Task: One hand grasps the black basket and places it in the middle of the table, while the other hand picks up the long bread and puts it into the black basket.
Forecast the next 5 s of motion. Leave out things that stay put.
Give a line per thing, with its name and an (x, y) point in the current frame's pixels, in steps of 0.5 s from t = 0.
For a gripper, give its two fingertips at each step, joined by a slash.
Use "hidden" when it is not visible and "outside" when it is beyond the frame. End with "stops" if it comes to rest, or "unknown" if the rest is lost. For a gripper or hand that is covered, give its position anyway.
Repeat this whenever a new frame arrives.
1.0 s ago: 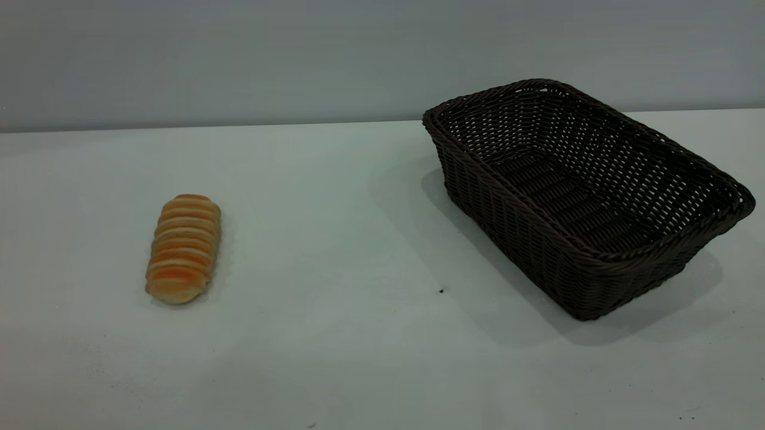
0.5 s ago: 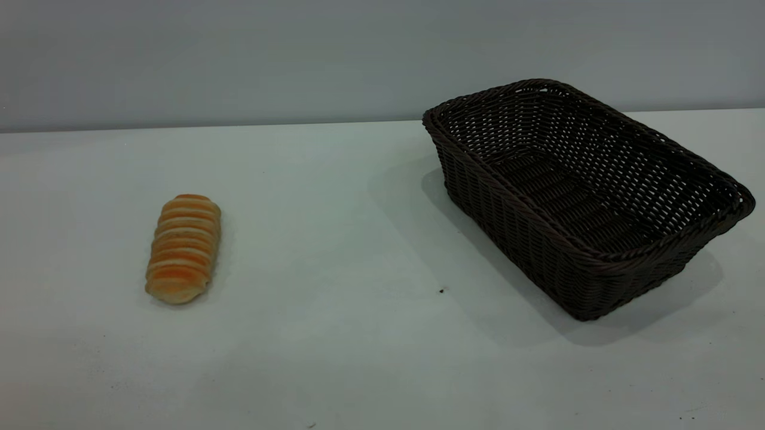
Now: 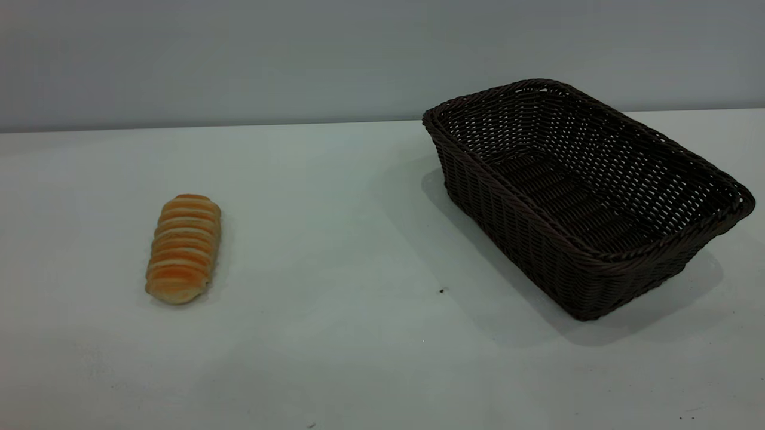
black wicker basket: (582, 198) (582, 198) (582, 198) (582, 198) (582, 198) (572, 194) (505, 198) (454, 212) (435, 217) stops
long ridged bread: (184, 248) (184, 248) (184, 248) (184, 248) (184, 248) (184, 248) (184, 248) (184, 248) (184, 247) (185, 246) (198, 216)
robot's left gripper: outside outside outside outside outside outside outside outside (48, 173)/(106, 172) (163, 206)/(208, 209) (194, 238)/(220, 241)
robot's right gripper: outside outside outside (712, 173)/outside (639, 210)/(686, 253) (641, 264)/(648, 272) (592, 183)/(600, 187) (539, 216)/(547, 217) (535, 178)/(567, 180) outside outside

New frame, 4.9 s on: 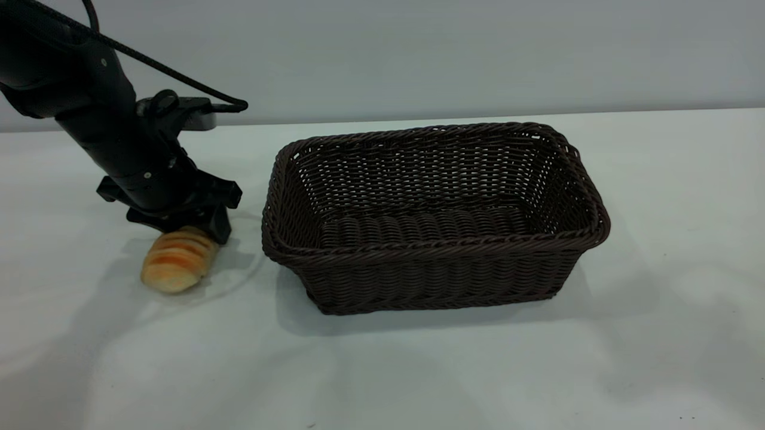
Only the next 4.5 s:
long ridged bread: (185, 245) (238, 126) (314, 127) (376, 231) stops
robot's left gripper: (188, 236)/(227, 240) (192, 143)/(199, 144) (374, 100)/(381, 103) (380, 212)/(415, 232) outside/(272, 20) outside outside outside outside outside

